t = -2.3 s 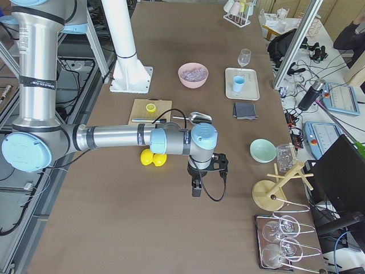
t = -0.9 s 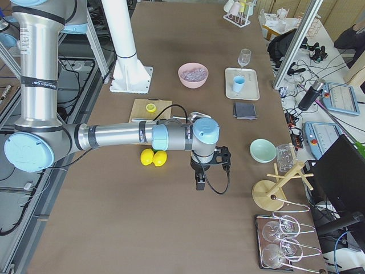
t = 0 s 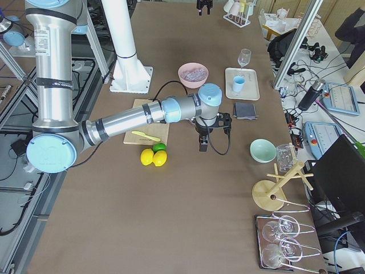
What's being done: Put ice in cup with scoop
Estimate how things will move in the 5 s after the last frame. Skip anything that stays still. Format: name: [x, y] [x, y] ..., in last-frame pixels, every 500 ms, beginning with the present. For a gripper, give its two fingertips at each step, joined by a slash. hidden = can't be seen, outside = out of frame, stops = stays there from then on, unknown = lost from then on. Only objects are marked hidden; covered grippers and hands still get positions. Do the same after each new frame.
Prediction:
metal scoop: hidden hidden [196, 119] [196, 119] [196, 119] [196, 119] [196, 119] [196, 119] [200, 109] [205, 101] [207, 99]
robot's left gripper: [208, 15]/[200, 16] [206, 22]/[197, 22] [205, 31]/[195, 32] [202, 39]/[192, 40] [197, 47]/[186, 49] [193, 55]/[182, 56] [196, 56]/[185, 58] [195, 57]/[183, 60] [192, 60]/[180, 63] [194, 65]/[182, 68] [195, 66]/[184, 68]
robot's right gripper: [201, 134]/[201, 150] [192, 113]/[191, 126] [181, 109]/[179, 121] [178, 111]/[177, 121] [177, 114]/[176, 122] [177, 115]/[176, 124] [177, 116]/[176, 124] [177, 119]/[176, 122] [178, 114]/[178, 116] [186, 104]/[187, 107] [187, 106]/[188, 109]

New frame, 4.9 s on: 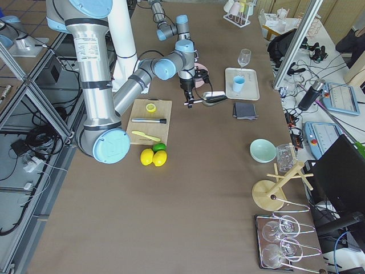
metal scoop: [209, 99] [200, 99] [196, 90] [190, 80] [188, 74] [187, 69] [187, 69] [187, 71] [188, 72] [190, 74] [191, 75]
robot's right gripper: [189, 105]/[190, 108] [182, 105]/[184, 108] [181, 96]/[183, 98] [178, 83]/[181, 85] [174, 72]/[177, 73] [177, 64]/[180, 66] [179, 64]/[182, 65] [180, 66]/[183, 67] [179, 67]/[183, 68] [181, 71]/[185, 72] [184, 76]/[187, 77]

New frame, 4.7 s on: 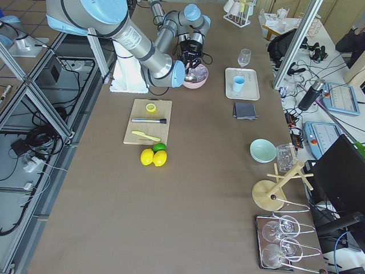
robot's right gripper: [183, 73]/[186, 75] [185, 77]/[188, 78] [185, 81]/[188, 82] [185, 83]/[188, 84] [186, 85]/[189, 85] [186, 86]/[190, 86] [186, 87]/[189, 87] [183, 87]/[187, 87] [181, 87]/[184, 87] [181, 85]/[184, 85] [184, 83]/[187, 83]

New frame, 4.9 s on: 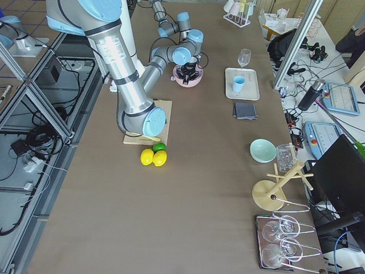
metal scoop: [186, 75] [189, 74] [199, 73] [212, 73] [226, 73] [229, 72] [231, 70] [230, 69] [227, 68] stops
robot's left gripper: [199, 62]/[187, 66] [201, 61]/[190, 65] [202, 61]/[190, 64] [203, 59]/[191, 63] [202, 59]/[191, 62] [202, 55]/[191, 58] [203, 47]/[192, 50] [206, 35]/[196, 39] [209, 19]/[202, 24] [208, 7]/[204, 10] outside/[205, 2]
robot's right gripper: [183, 83]/[186, 84] [185, 82]/[188, 83] [189, 81]/[192, 82] [197, 79]/[199, 81] [207, 77]/[208, 79] [214, 72]/[214, 75] [213, 67]/[212, 69] [211, 64]/[210, 67] [209, 62]/[208, 65] [207, 61]/[206, 63] [207, 58]/[206, 61]

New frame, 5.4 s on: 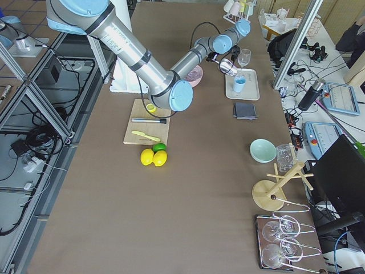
metal scoop: [225, 66] [225, 66] [227, 66] [230, 68] [230, 75] [224, 84] [208, 98] [200, 108] [198, 116] [197, 119] [197, 119]
robot's right gripper: [208, 58]/[207, 60] [208, 57]/[207, 60] [208, 58]/[207, 60] [212, 63]/[211, 66] [213, 76]/[213, 79] [204, 84]/[204, 86] [186, 97]/[186, 99] [178, 109]/[178, 112] [178, 118]/[177, 120] [178, 119]/[178, 122] [177, 118]/[177, 123]

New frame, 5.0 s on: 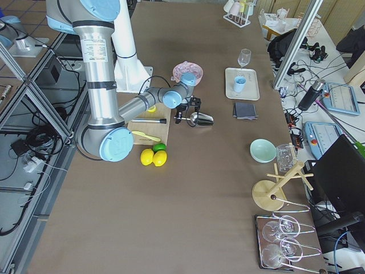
robot's right gripper: [177, 118]/[177, 123] [178, 114]/[177, 125] [185, 111]/[183, 123] [191, 112]/[190, 123] [195, 132]/[197, 146] [196, 157]/[198, 173] [190, 174]/[190, 193] [190, 176]/[188, 195] [193, 175]/[190, 194] [193, 175]/[191, 195] [193, 177]/[192, 196]

